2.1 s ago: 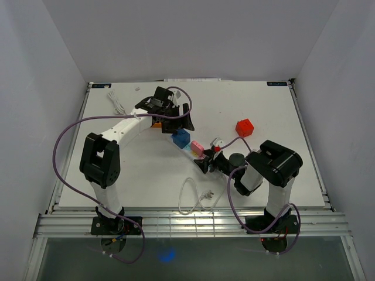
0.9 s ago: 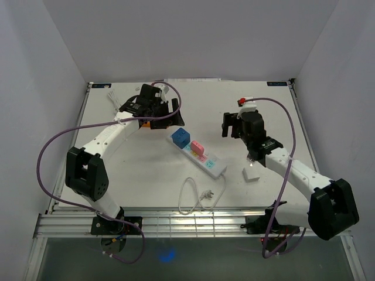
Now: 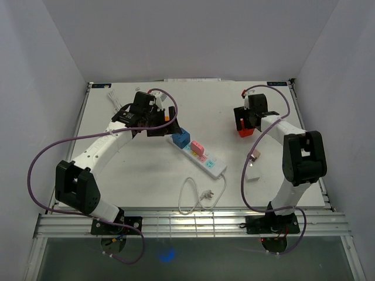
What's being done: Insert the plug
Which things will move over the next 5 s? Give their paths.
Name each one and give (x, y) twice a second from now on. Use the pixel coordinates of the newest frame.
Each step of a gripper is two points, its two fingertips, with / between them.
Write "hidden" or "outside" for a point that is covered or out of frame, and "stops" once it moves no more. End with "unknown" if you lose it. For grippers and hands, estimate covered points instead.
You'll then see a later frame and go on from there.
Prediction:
red cube adapter: (244, 128) (242, 126) (234, 119) (235, 114) (236, 114) (235, 117) (234, 118) (234, 117) (232, 119) (228, 124) (228, 123)
robot's left gripper: (165, 134)/(181, 132) (165, 135)/(182, 134) (185, 132)/(200, 134) (208, 129)/(224, 135) (220, 120)/(236, 131) (225, 121)/(241, 135) (227, 115)/(243, 128) (229, 115)/(242, 124) (226, 117)/(239, 126) (222, 121)/(234, 131) (220, 118)/(234, 126)
robot's right gripper: (239, 126)/(256, 123) (236, 129)/(248, 127) (230, 113)/(240, 117) (230, 111)/(235, 120) (235, 108)/(237, 118) (235, 111)/(235, 122) (232, 114)/(233, 124) (233, 113)/(234, 123) (232, 112)/(233, 125) (235, 111)/(239, 126) (245, 114)/(253, 128)

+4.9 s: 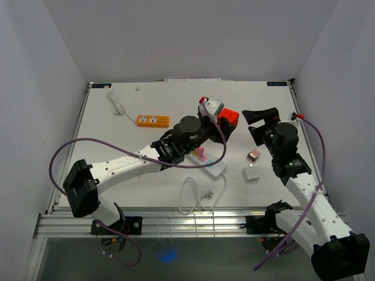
red cube adapter: (228, 119) (229, 137) (217, 152) (212, 156) (211, 157) (210, 158) stops
robot's left gripper: (222, 117)/(235, 126) (221, 130)/(235, 136) (208, 153)/(221, 160) (210, 153)/(222, 160) (208, 156)/(219, 163) stops
robot's right gripper: (244, 111)/(250, 126) (245, 117)/(257, 129) (243, 124)/(258, 132) (238, 137)/(253, 142) (237, 140)/(253, 144) stops

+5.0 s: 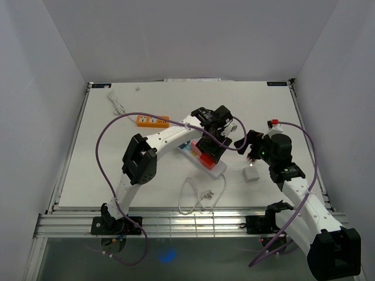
robot's left gripper: (206, 156)/(217, 163) (206, 156)/(217, 163) (206, 157)/(217, 164) (206, 157)/(217, 164) (205, 156)/(216, 164) (206, 157)/(216, 164) (206, 157)/(217, 164) (205, 155)/(217, 163) (207, 146)/(223, 156) (182, 132)/(199, 137) (163, 120)/(180, 121)
robot's right gripper: (235, 143)/(250, 145) (235, 143)/(250, 145) (235, 143)/(250, 146) (235, 143)/(249, 146) (235, 142)/(249, 145) (235, 145)/(249, 147) (233, 150)/(244, 150) (233, 151)/(244, 150) (231, 152)/(242, 151) (227, 155)/(233, 153) (212, 154)/(214, 153)

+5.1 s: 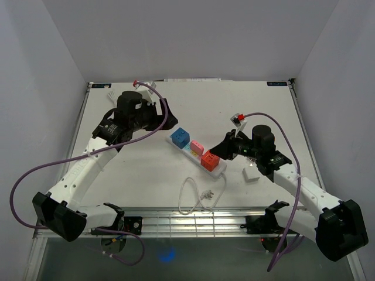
red cube adapter: (210, 160) (210, 160) (210, 160) (210, 160) (209, 160) (218, 138) (232, 118) (237, 113) stops
white power strip: (198, 156) (198, 156) (198, 156) (198, 156) (198, 154) (211, 132) (230, 114) (236, 109) stops
blue cube adapter: (181, 138) (181, 138) (181, 138) (181, 138) (181, 135) (200, 111) (226, 92) (234, 87) stops
flat pink adapter: (197, 148) (197, 148) (197, 148) (197, 148) (197, 145) (210, 122) hidden hidden (237, 99) stops
robot's left gripper: (160, 121)/(177, 121) (156, 122)/(173, 121) (155, 123)/(172, 122) (154, 123)/(172, 122) (149, 123)/(167, 121) (142, 121)/(159, 116) (145, 126)/(159, 117) (128, 121)/(139, 107) (125, 124)/(132, 113) (132, 121)/(135, 116) (140, 121)/(140, 121)
robot's right gripper: (210, 150)/(212, 148) (209, 158)/(211, 157) (208, 152)/(220, 144) (203, 163)/(215, 151) (206, 165)/(215, 156) (212, 142)/(224, 137) (229, 116)/(247, 114) (229, 111)/(246, 109) (235, 117)/(253, 121) (249, 124)/(265, 131) (253, 136)/(268, 145)

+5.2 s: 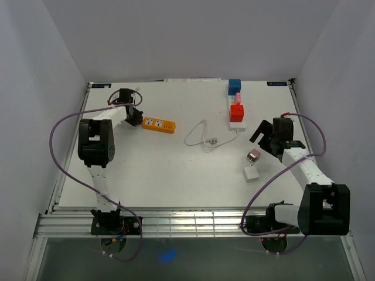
orange power strip: (159, 125) (161, 146) (170, 159) (176, 162) stops
small rose-brown plug: (254, 155) (254, 155) (255, 156) (249, 153) (235, 146) (209, 157) (197, 159) (195, 158) (194, 158) (193, 158) (182, 157)
robot's left gripper: (141, 122)/(141, 122) (141, 143)/(141, 143) (155, 153)/(155, 153) (148, 158)/(160, 147) (150, 143)/(166, 135) (166, 134)/(182, 128) (182, 148)/(196, 144) (189, 154)/(199, 152) (192, 157)/(198, 155) (192, 157)/(197, 156) (176, 153)/(181, 151)
robot's right gripper: (252, 139)/(267, 149) (251, 147)/(264, 157) (252, 152)/(264, 161) (253, 149)/(261, 154) (231, 142)/(238, 143) (201, 162)/(205, 155) (193, 164)/(196, 156) (192, 161)/(195, 152) (191, 161)/(194, 152) (190, 164)/(196, 150) (193, 159)/(202, 141)

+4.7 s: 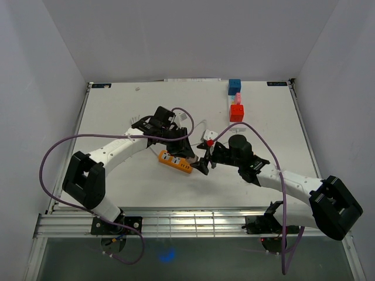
small rose-brown plug: (192, 158) (176, 156) (162, 154) (162, 152) (163, 151) (165, 152) stops
robot's left gripper: (189, 157)/(194, 156) (170, 153)/(176, 150) (155, 154)/(159, 149) (156, 154)/(159, 148) (159, 153)/(161, 148) (162, 152)/(165, 147) (163, 153)/(166, 148) (164, 153)/(167, 148) (159, 155)/(170, 140) (159, 150)/(176, 140) (170, 150)/(187, 148)
robot's right gripper: (190, 164)/(196, 147) (195, 157)/(205, 140) (197, 154)/(209, 138) (198, 155)/(209, 139) (198, 155)/(210, 139) (198, 155)/(210, 139) (198, 155)/(209, 140) (197, 156)/(207, 142) (198, 155)/(208, 142) (214, 147)/(231, 141) (236, 160)/(256, 163)

